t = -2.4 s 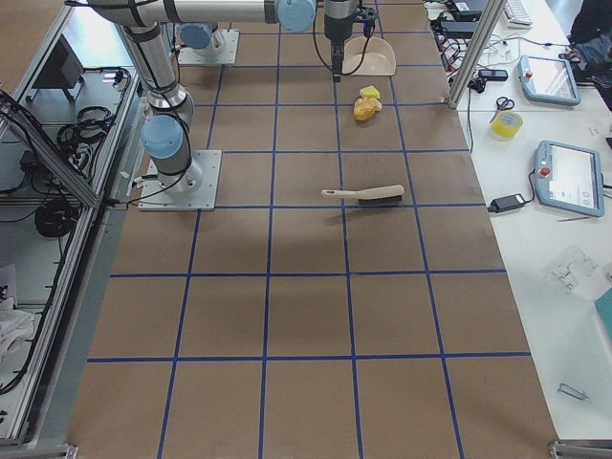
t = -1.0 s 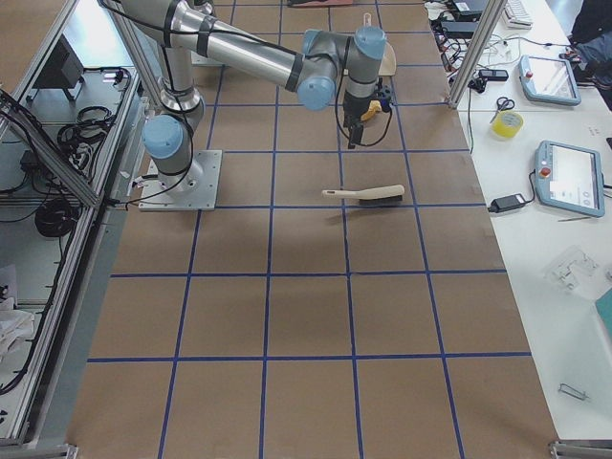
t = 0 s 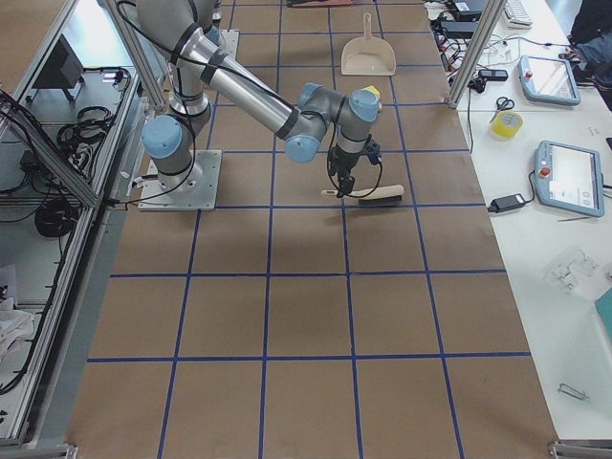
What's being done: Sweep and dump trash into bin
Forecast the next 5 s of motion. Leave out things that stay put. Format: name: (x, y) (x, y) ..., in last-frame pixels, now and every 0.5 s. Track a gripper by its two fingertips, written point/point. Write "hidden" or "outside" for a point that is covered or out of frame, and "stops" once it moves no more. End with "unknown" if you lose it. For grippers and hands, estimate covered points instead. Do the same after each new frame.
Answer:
beige hand brush with dark bristles: (369, 195) (369, 195) (369, 194) (369, 192) (370, 184) (372, 176) (373, 151) (371, 127) (363, 123) (355, 118) (350, 113)
robot's left gripper: (372, 3)/(352, 3) (380, 10)/(360, 8) (380, 19)/(361, 18) (377, 24)/(359, 26) (376, 26)/(361, 28) (375, 27)/(362, 28) (372, 28)/(362, 29) stops
robot's right gripper: (332, 177)/(339, 197) (327, 183)/(334, 200) (326, 190)/(331, 205) (327, 195)/(329, 202) (329, 193)/(330, 200) (331, 175)/(333, 181) (336, 139)/(336, 144) (330, 115)/(328, 120) (323, 106)/(320, 110) (316, 102)/(313, 106) (315, 100)/(313, 103)

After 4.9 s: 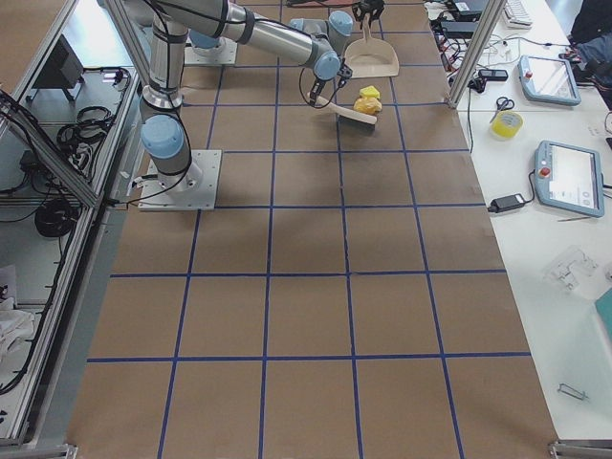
beige hand brush with dark bristles: (349, 115) (352, 109) (356, 103) (356, 94) (355, 84) (352, 74) (349, 63) (350, 62) (364, 84) (378, 108) (381, 151)
beige dustpan: (370, 55) (370, 55) (370, 55) (370, 55) (370, 55) (370, 56) (369, 56) (369, 56) (370, 55) (370, 54) (370, 38)
yellow sponge piece: (370, 93) (375, 89) (380, 86) (385, 82) (389, 77) (389, 74) (387, 72) (386, 69) (386, 68) (387, 66) (386, 51)
round golden bread roll: (364, 108) (365, 102) (365, 95) (364, 85) (362, 73) (362, 67) (362, 63) (362, 60) hidden hidden (361, 34)
small golden pastry: (372, 104) (373, 100) (374, 95) (372, 84) (370, 72) (372, 67) (375, 64) (377, 62) (378, 60) (379, 58) (377, 43)
robot's left gripper: (369, 30)/(362, 31) (369, 30)/(362, 31) (369, 31)/(362, 31) (369, 31)/(362, 31) (368, 31)/(362, 31) (368, 31)/(361, 31) (368, 32)/(361, 32) (368, 32)/(361, 32) (369, 31)/(362, 32) (369, 28)/(362, 28) (367, 14)/(360, 14)
robot's right gripper: (315, 100)/(312, 104) (318, 97)/(316, 101) (322, 93)/(320, 97) (319, 88)/(319, 92) (319, 85)/(319, 89) (317, 75)/(317, 79) (314, 63)/(315, 67) (313, 56)/(313, 60) (323, 57)/(323, 62) (335, 98)/(334, 103) (336, 154)/(336, 160)

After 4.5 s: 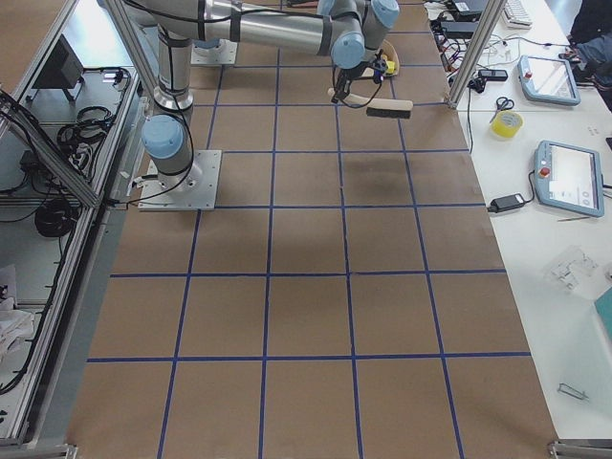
beige hand brush with dark bristles: (378, 105) (380, 148) (379, 173) (376, 187) (374, 195) stops
beige dustpan: (370, 54) (370, 39) hidden hidden hidden hidden hidden hidden hidden hidden hidden
yellow sponge piece: (387, 67) (386, 52) hidden hidden hidden hidden hidden hidden hidden hidden hidden
small golden pastry: (380, 59) (378, 44) hidden hidden hidden hidden hidden hidden hidden hidden hidden
robot's left gripper: (369, 28)/(362, 29) (367, 15)/(360, 16) outside outside outside outside outside outside outside outside outside
robot's right gripper: (334, 95)/(334, 100) (336, 151)/(336, 157) (340, 181)/(341, 188) (334, 187)/(334, 194) (330, 190)/(331, 196) (330, 191)/(330, 197) (332, 189)/(333, 200) (334, 182)/(336, 202) (344, 154)/(346, 176) (351, 97)/(353, 116) (349, 47)/(349, 66)

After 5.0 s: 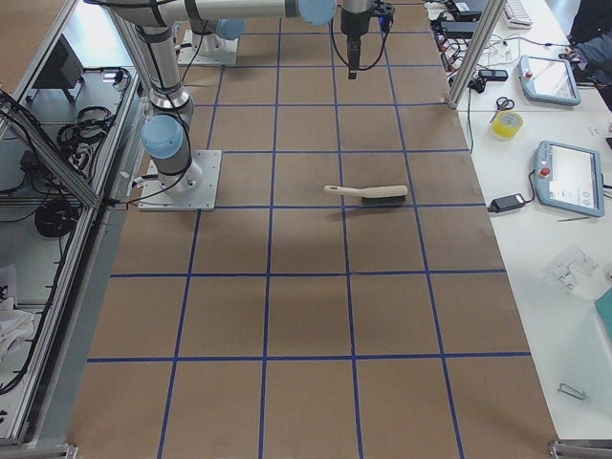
beige dustpan: hidden hidden hidden hidden hidden hidden (372, 15) (376, 32) (377, 46) (373, 51) (369, 54)
robot's left gripper: outside outside outside outside outside outside outside (376, 10)/(369, 10) (378, 22)/(371, 22) (373, 28)/(366, 27) (373, 28)/(366, 28)
robot's right gripper: (349, 45)/(349, 64) (340, 36)/(340, 56) (329, 40)/(328, 59) (327, 42)/(326, 61) (328, 42)/(328, 61) (328, 44)/(331, 63) (327, 46)/(333, 65) (330, 50)/(336, 69) stops

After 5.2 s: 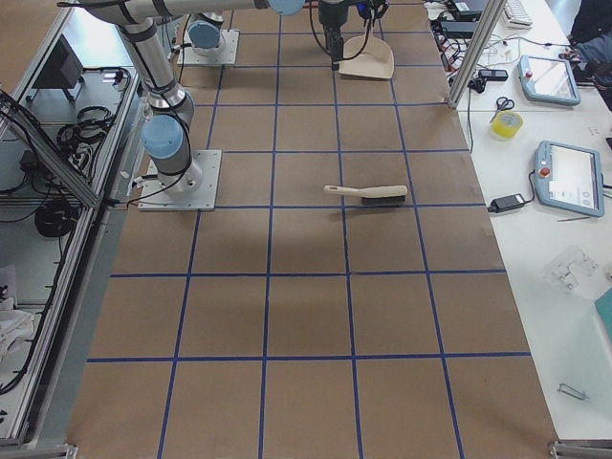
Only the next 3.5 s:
robot's left gripper: (373, 29)/(366, 28) (374, 29)/(364, 29) (374, 19)/(363, 20) (372, 5)/(360, 6) outside outside outside outside

